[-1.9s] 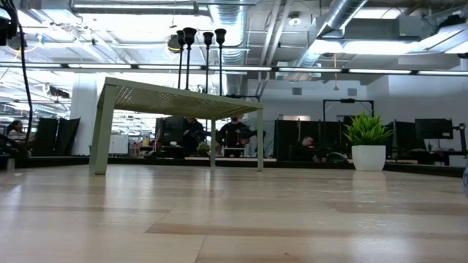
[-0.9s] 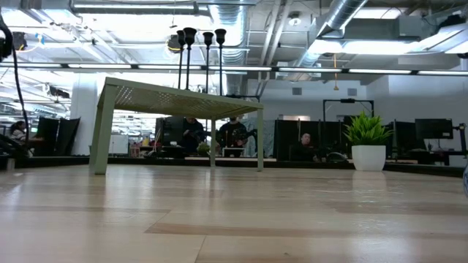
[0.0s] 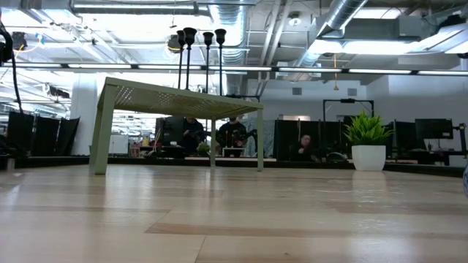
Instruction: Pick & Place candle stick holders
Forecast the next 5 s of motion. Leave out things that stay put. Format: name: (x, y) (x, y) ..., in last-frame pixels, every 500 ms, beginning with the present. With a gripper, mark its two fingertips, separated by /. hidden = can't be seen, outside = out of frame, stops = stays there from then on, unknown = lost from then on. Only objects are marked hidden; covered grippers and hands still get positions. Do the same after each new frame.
orange patterned candle holder: hidden hidden hidden (445, 133) (382, 143) (342, 154) (336, 164) (341, 169) stops
right gripper: outside outside outside (452, 134)/(444, 149) (375, 146)/(391, 165) (331, 157)/(355, 177) (320, 146)/(336, 154) (336, 129)/(337, 120) (355, 124)/(350, 112) (347, 122)/(349, 118) (347, 131)/(347, 131)

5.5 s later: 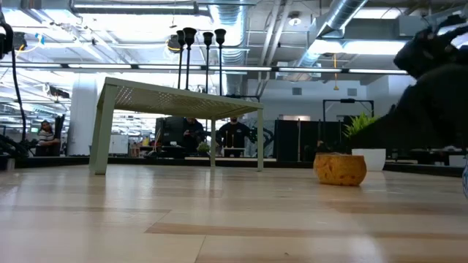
orange patterned candle holder: (340, 169) (339, 169) (339, 169) (337, 169) (332, 151) (251, 59) (196, 55) (160, 61) (159, 74) (158, 80) (158, 81)
right gripper: (349, 142)/(345, 145) (335, 150)/(337, 150) (323, 160)/(329, 159) (308, 173)/(323, 168) (304, 155)/(320, 153) (221, 58)/(241, 58) (166, 54)/(192, 55) (132, 61)/(162, 62) (132, 76)/(162, 76) (132, 80)/(165, 80) (132, 74)/(171, 76)

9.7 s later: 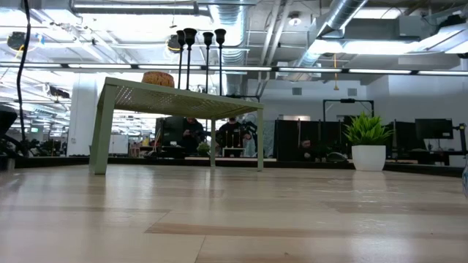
blue and white patterned candle holder: hidden (8, 133) (51, 67) (110, 164) (111, 164) (111, 164) (112, 164) (113, 164) (112, 163) (111, 162) (139, 147)
left gripper: outside outside (39, 13)/(84, 22) (74, 20)/(89, 21) (50, 78)/(62, 77) (26, 136)/(34, 133) (22, 156)/(29, 152) (31, 150)/(38, 147) (39, 146)/(42, 145) (48, 144)/(41, 145) (49, 141)/(41, 143)
right gripper: outside outside outside outside outside (149, 95)/(172, 110) (126, 112)/(154, 122) (86, 140)/(125, 144) (83, 159)/(120, 157) (86, 169)/(117, 166) (124, 156)/(150, 154)

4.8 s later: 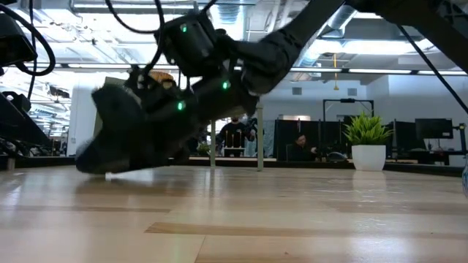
blue and white patterned candle holder: (100, 156) (196, 133) (268, 172) (268, 172) (268, 172) (269, 172) (269, 172) (269, 172) (269, 172) (271, 158) (226, 26)
left gripper: (50, 143)/(41, 145) (48, 138)/(40, 140) (55, 129)/(48, 131) (137, 60)/(146, 96) (240, 140)/(234, 153) (263, 148)/(249, 156) (274, 111)/(270, 134) (292, 153)/(268, 156) (290, 180)/(261, 175) (292, 166)/(263, 161) (249, 12)/(221, 44)
right gripper: (78, 167)/(107, 162) (194, 140)/(216, 142) (294, 142)/(306, 136) outside outside outside outside outside outside outside outside

